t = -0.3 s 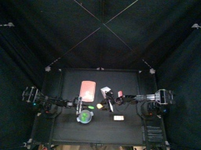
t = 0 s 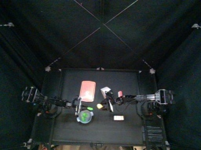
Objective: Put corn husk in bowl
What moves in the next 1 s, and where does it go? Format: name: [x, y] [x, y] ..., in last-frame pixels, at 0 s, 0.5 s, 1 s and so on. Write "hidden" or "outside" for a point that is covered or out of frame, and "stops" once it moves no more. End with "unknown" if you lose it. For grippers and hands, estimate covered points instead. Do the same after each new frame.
green corn husk: [90, 109] [85, 115] [85, 116]
robot's left gripper: [87, 110] [83, 116] [83, 116]

